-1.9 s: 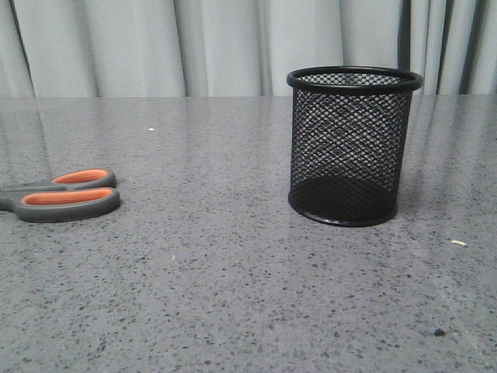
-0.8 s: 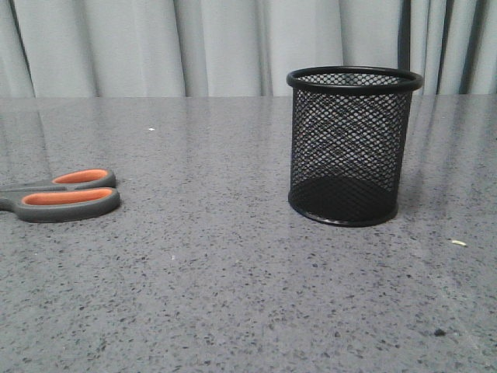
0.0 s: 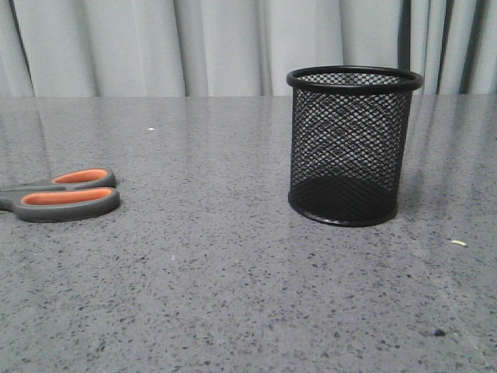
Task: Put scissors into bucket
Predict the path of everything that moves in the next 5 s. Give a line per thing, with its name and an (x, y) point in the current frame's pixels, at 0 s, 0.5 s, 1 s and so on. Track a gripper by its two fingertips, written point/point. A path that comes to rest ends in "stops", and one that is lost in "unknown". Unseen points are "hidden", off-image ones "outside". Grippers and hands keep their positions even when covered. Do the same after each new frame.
robot's left gripper: outside outside outside outside outside outside (8, 182)/outside (8, 188)/outside (4, 200)/outside (5, 42)/outside outside

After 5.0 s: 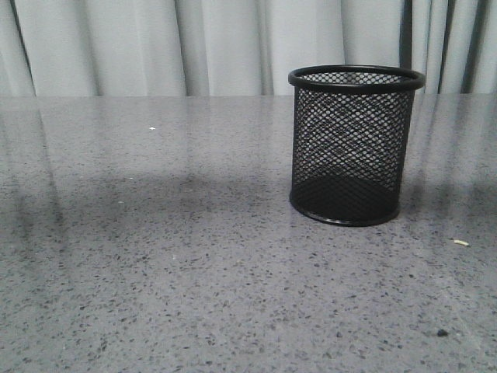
grey and orange scissors: hidden hidden hidden hidden hidden (387, 33) (394, 48) (402, 72) (398, 81) stops

